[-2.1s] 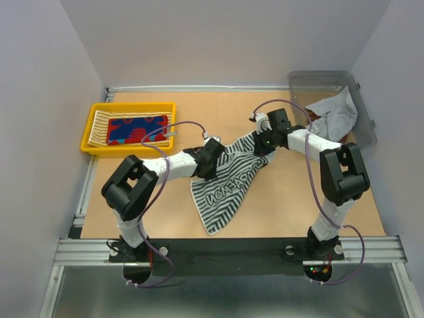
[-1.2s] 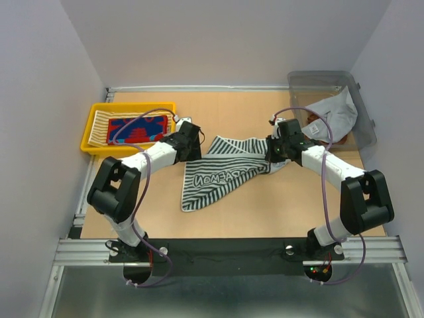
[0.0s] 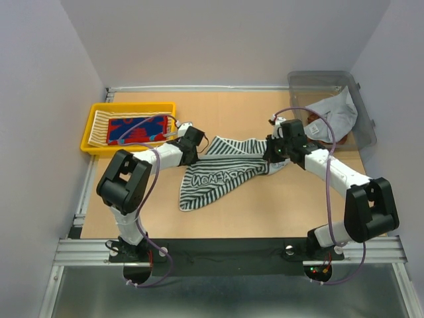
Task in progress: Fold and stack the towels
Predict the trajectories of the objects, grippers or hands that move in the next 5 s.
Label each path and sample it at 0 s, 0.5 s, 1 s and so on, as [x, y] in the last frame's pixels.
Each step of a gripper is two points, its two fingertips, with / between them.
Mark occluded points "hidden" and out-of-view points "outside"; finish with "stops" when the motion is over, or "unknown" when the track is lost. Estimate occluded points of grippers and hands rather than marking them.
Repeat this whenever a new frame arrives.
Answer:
green and white striped towel: [225, 170] [230, 122] [235, 74] [243, 82] [238, 111] [224, 142] [225, 140] [226, 140] [227, 147] [227, 153] [227, 154]
robot's left gripper: [189, 160]/[189, 160] [175, 76]/[175, 76] [177, 16]/[177, 16] [150, 28]/[150, 28] outside [187, 54]/[187, 54] [187, 62]/[187, 62] [188, 88]/[188, 88] [186, 112]/[186, 112] [185, 131]/[185, 131] [188, 155]/[188, 155]
robot's right gripper: [264, 157]/[264, 157] [275, 83]/[275, 83] outside outside outside [272, 51]/[272, 51] [266, 65]/[266, 65] [268, 86]/[268, 86] [271, 106]/[271, 106] [273, 122]/[273, 122] [270, 152]/[270, 152]

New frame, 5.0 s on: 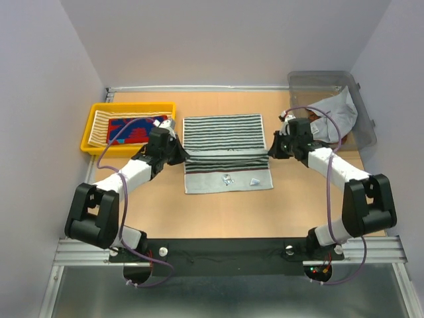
robot's left gripper: [188, 155]/[188, 155] [190, 167]/[190, 167] [193, 158]/[193, 158] [191, 146]/[191, 146] [189, 136]/[189, 136] [190, 148]/[190, 148] [193, 165]/[193, 165] [180, 177]/[195, 170] [184, 160]/[200, 155] [197, 166]/[210, 165] [196, 179]/[207, 178]
robot's right gripper: [270, 153]/[270, 153] [270, 162]/[270, 162] [271, 156]/[271, 156] [274, 142]/[274, 142] [279, 131]/[279, 131] [278, 139]/[278, 139] [276, 153]/[276, 153] [270, 164]/[281, 167] [262, 151]/[273, 152] [254, 162]/[261, 161] [259, 170]/[262, 170]

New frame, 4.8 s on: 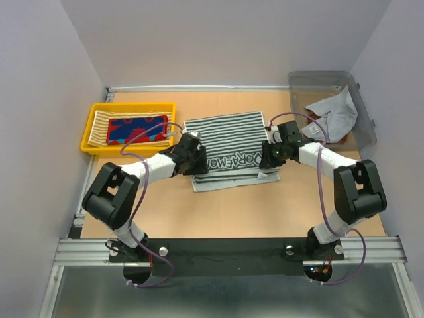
green and white striped towel: [230, 152] [227, 154] [227, 154] [227, 155] [227, 155] [226, 156] [226, 156] [226, 158] [227, 162] [231, 166] [237, 174]
robot's left gripper: [197, 172]/[208, 171] [194, 187]/[205, 185] [191, 187]/[203, 185] [195, 172]/[207, 170] [199, 184]/[206, 182] [188, 187]/[201, 184] [190, 189]/[196, 188] [190, 195]/[194, 194] [191, 170]/[206, 165] [200, 171]/[214, 169] [202, 170]/[217, 168]
robot's right gripper: [258, 167]/[261, 167] [261, 180]/[264, 180] [265, 182]/[268, 182] [251, 166]/[254, 166] [266, 181]/[268, 182] [272, 184]/[275, 186] [265, 175]/[267, 176] [271, 187]/[273, 188] [261, 152]/[265, 154] [260, 161]/[265, 163] [267, 147]/[272, 149]

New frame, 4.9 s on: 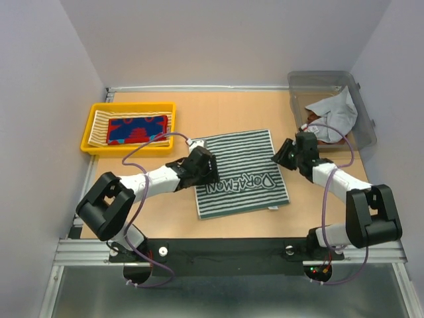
robot's left gripper: [203, 179]/[219, 177] [210, 134]/[217, 131] [209, 142]/[214, 139] [200, 130]/[215, 126] [181, 124]/[202, 126] [178, 128]/[198, 133] [185, 128]/[201, 135] [188, 127]/[199, 132] [190, 135]/[198, 140] [194, 137]/[198, 139] [197, 138]/[197, 138]
robot's right gripper: [270, 157]/[275, 160] [247, 121]/[250, 123] [250, 128]/[253, 131] [260, 117]/[270, 115] [260, 130]/[266, 125] [259, 134]/[265, 129] [258, 132]/[261, 130] [261, 132]/[261, 132] [265, 133]/[265, 133] stops

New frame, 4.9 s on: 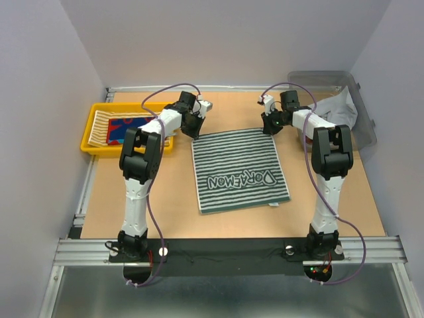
robot's left gripper: [197, 138]/[197, 138] [196, 134]/[196, 134] [198, 125]/[198, 125] [196, 125]/[196, 125] [192, 150]/[192, 150] [196, 177]/[196, 177] [196, 169]/[196, 169] [194, 158]/[194, 158] [194, 150]/[194, 150] [196, 160]/[196, 160] [182, 165]/[197, 165]
robot's right gripper: [266, 133]/[266, 133] [267, 133]/[267, 133] [269, 127]/[269, 127] [274, 127]/[274, 127] [276, 146]/[276, 146] [278, 167]/[278, 167] [274, 167]/[274, 167] [276, 155]/[276, 155] [280, 151]/[280, 151] [279, 162]/[279, 162] [279, 155]/[285, 156]

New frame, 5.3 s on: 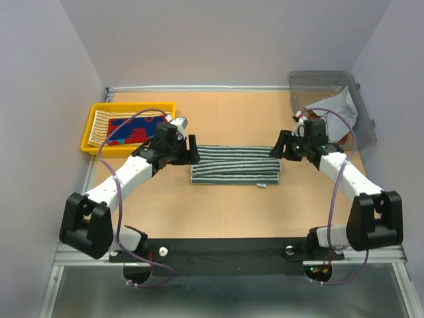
robot's left gripper: [184, 159]/[200, 159] [166, 149]/[187, 150] [156, 147]/[177, 148] [171, 151]/[190, 151] [206, 171]/[218, 170] [206, 179]/[212, 178] [198, 170]/[213, 166] [202, 146]/[215, 142] [199, 144]/[213, 139] [152, 119]/[171, 112] [134, 144]/[154, 137]
robot's right gripper: [269, 154]/[279, 155] [243, 153]/[253, 151] [244, 167]/[252, 166] [249, 175]/[257, 175] [250, 170]/[257, 170] [266, 179]/[272, 181] [267, 162]/[276, 166] [255, 143]/[264, 148] [260, 142]/[270, 146] [206, 163]/[212, 160] [196, 180]/[201, 177]

